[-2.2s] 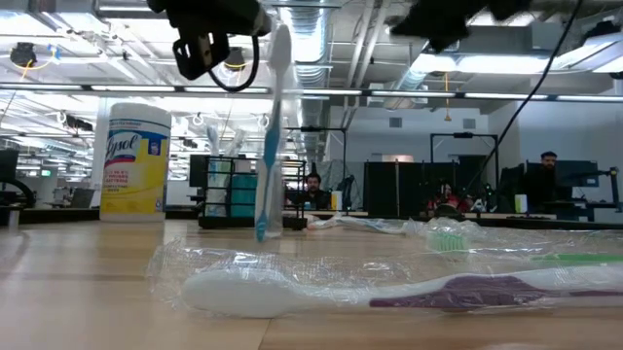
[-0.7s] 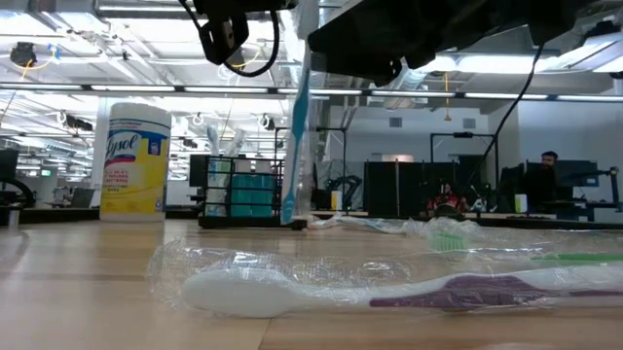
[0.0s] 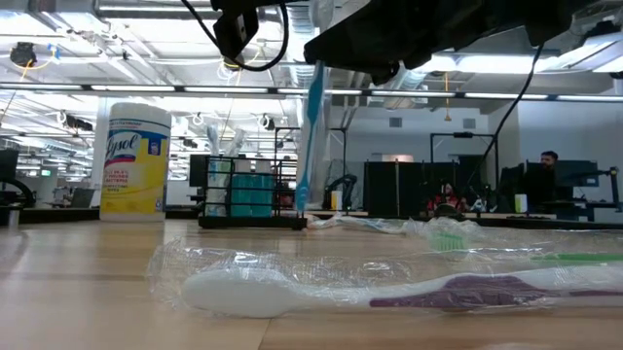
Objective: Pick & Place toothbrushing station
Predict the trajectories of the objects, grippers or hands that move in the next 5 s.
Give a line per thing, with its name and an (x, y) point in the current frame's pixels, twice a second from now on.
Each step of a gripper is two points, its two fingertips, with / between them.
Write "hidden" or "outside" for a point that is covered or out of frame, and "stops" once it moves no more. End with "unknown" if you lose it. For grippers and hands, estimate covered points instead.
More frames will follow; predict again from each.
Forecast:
wrapped blue toothbrush: (313, 103) (315, 93) (313, 91) (321, 60) (312, 74) (311, 75) (305, 88) (295, 114) (292, 133) (287, 143) (287, 149)
robot's right gripper: (307, 56)/(307, 59) (311, 41)/(311, 42) (307, 52)/(307, 52) (320, 28)/(320, 28) (309, 47)/(309, 47) (310, 52)/(310, 53) (298, 73)/(298, 73) (293, 90)/(294, 90) (285, 115)/(286, 116) (285, 129)/(286, 130) (283, 130)/(283, 130)

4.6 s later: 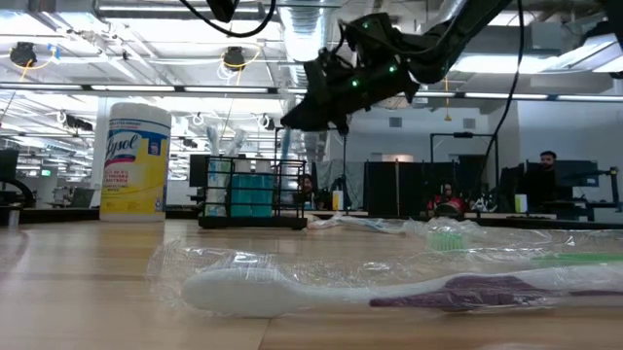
wrapped blue toothbrush: (286, 144) (287, 150) (289, 157) (287, 161) (283, 165) stops
robot's right gripper: (282, 125)/(283, 125) (283, 137)/(283, 137) (282, 140)/(284, 142) (283, 139)/(285, 140) (284, 138)/(291, 145) (310, 151)/(319, 159) (350, 182)/(358, 188) (400, 202)/(405, 208) (421, 217)/(424, 220) (415, 227)/(420, 231) (423, 235)/(426, 236)

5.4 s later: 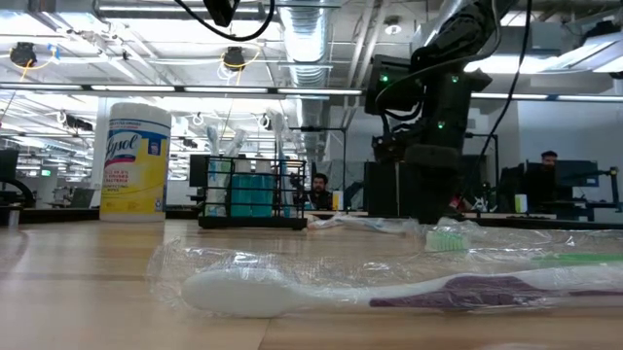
wrapped blue toothbrush: (384, 226) (384, 198) (384, 171) (385, 143) (385, 111) (385, 80) (384, 72) (380, 73) (373, 77) (366, 82) (338, 80)
robot's left gripper: outside outside outside outside (345, 7)/(346, 3) (362, 24)/(370, 22) (395, 34)/(411, 38) (402, 30)/(416, 33) (409, 30)/(410, 31) (400, 45)/(401, 45) (363, 49)/(364, 49)
robot's right gripper: (424, 240)/(425, 240) (436, 218)/(436, 218) (434, 160)/(434, 160) (426, 86)/(426, 86) (425, 41)/(425, 41) (435, 19)/(435, 19) (439, 6)/(439, 6) (436, 2)/(436, 2) (436, 2)/(436, 2) (436, 2)/(435, 5) outside/(430, 7)

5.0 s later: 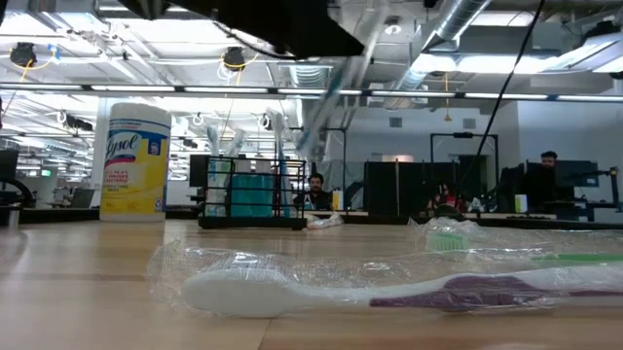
wrapped blue toothbrush: (338, 80) (278, 67) (239, 61) (224, 67) (227, 75) (229, 86) (231, 97) (225, 117) (220, 133) (225, 149) (225, 156)
robot's left gripper: (363, 49)/(364, 49) (296, 37)/(296, 37) (258, 25)/(258, 25) (239, 38)/(239, 38) (241, 46)/(242, 45) (244, 59)/(244, 58) (246, 70)/(247, 70) (236, 92)/(237, 91) (223, 106)/(224, 106) (233, 123)/(234, 123) (235, 124)/(236, 124)
robot's right gripper: outside/(430, 7) outside outside (472, 12)/(468, 15) (499, 53)/(493, 59) (509, 108)/(504, 110) (512, 117)/(508, 118) (514, 112)/(509, 113) (509, 109)/(505, 110) stops

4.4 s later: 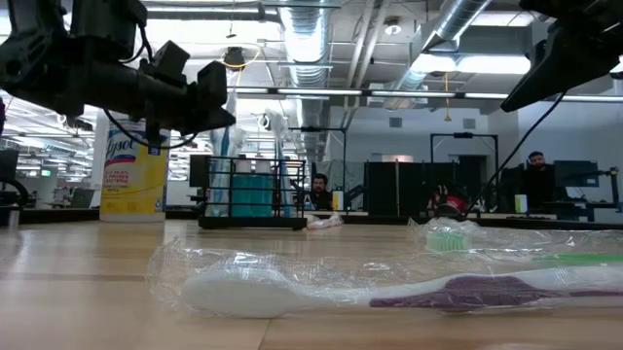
wrapped blue toothbrush: (225, 148) (225, 155) (226, 160) stops
wrapped green toothbrush: (565, 257) (565, 257) (565, 257) (565, 257) (565, 257) (565, 257) (565, 257) (565, 257) (565, 257) (565, 257) (534, 252)
robot's left gripper: (233, 122)/(234, 121) (235, 124)/(235, 124) (235, 134)/(236, 134) (234, 136)/(241, 133) (232, 106)/(245, 96) (228, 79)/(239, 65) (228, 64)/(236, 50) (233, 58)/(239, 42) stops
robot's right gripper: (507, 108)/(504, 109) (507, 111)/(503, 111) (507, 111)/(504, 112) (507, 111)/(504, 112) (507, 110)/(503, 111) (511, 134)/(507, 134) (587, 169)/(571, 171) outside outside outside outside

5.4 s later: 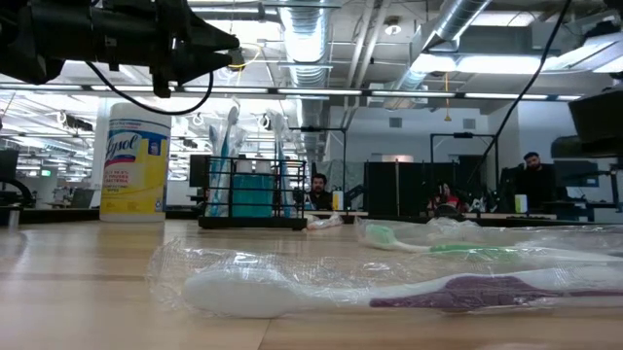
wrapped blue toothbrush: (594, 239) (567, 133) (482, 78) (410, 27) (381, 7) (375, 5) (369, 6) (359, 16) (357, 13) (357, 12) (342, 17)
robot's left gripper: (233, 58)/(239, 42) (233, 58)/(239, 43) (239, 46)/(241, 29) (241, 36)/(241, 16) (267, 4)/outside outside outside outside outside outside outside
robot's right gripper: outside outside (534, 112)/(533, 112) (422, 57)/(421, 58) (385, 35)/(385, 36) (380, 28)/(380, 29) (379, 33)/(378, 34) (371, 45)/(370, 47) (366, 39)/(366, 40) (366, 39)/(366, 40) (367, 39)/(365, 48)

